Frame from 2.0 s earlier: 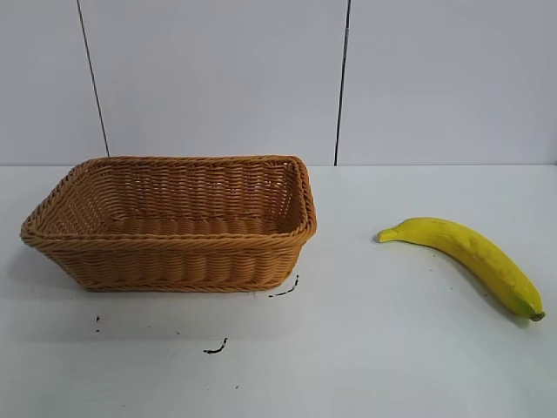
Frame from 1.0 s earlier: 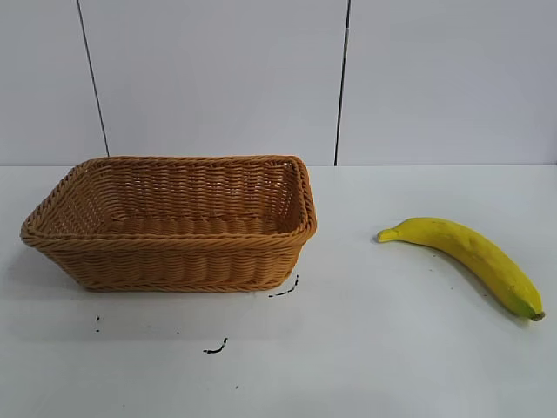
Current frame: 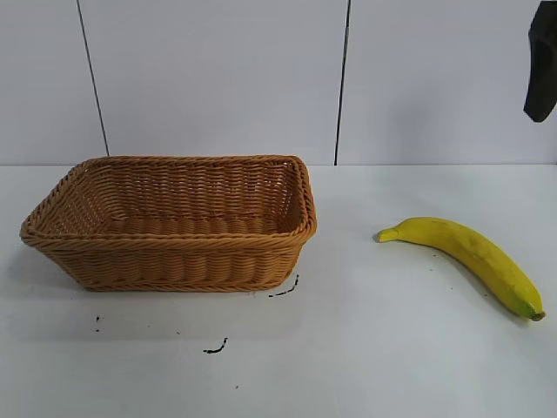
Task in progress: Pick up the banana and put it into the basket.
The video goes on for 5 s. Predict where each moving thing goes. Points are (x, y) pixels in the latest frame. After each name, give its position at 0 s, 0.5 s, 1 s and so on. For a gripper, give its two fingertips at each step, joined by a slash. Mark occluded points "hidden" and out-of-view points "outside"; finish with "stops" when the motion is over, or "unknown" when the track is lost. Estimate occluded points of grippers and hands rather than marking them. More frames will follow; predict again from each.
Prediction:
yellow banana: (473, 257) (473, 257) (473, 257) (473, 257) (473, 257) (473, 257) (473, 257) (469, 259) (462, 176) (451, 93) (370, 69)
black robot gripper: (537, 121)/(555, 119) (499, 167)/(539, 164) (460, 213)/(521, 209) (442, 239)/(509, 234) (436, 250)/(503, 241) (431, 256)/(496, 238) (430, 261)/(493, 244) (451, 260)/(484, 246) (447, 179)/(481, 166) (437, 97)/(476, 86) (356, 74)/(393, 61)

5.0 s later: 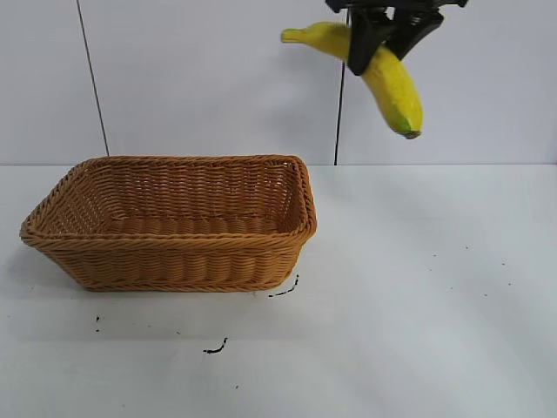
yellow banana: (370, 69) (223, 40) (178, 134) (180, 159) (178, 227) (168, 229) stops
black robot gripper: (356, 74)/(393, 61) (204, 40)/(237, 22) (174, 142)/(195, 125) (174, 162)/(196, 145) (164, 157)/(198, 141) (191, 94)/(265, 76) (334, 104)/(409, 97) (441, 103)/(522, 103) (471, 155)/(553, 159) (541, 174)/(555, 179) outside

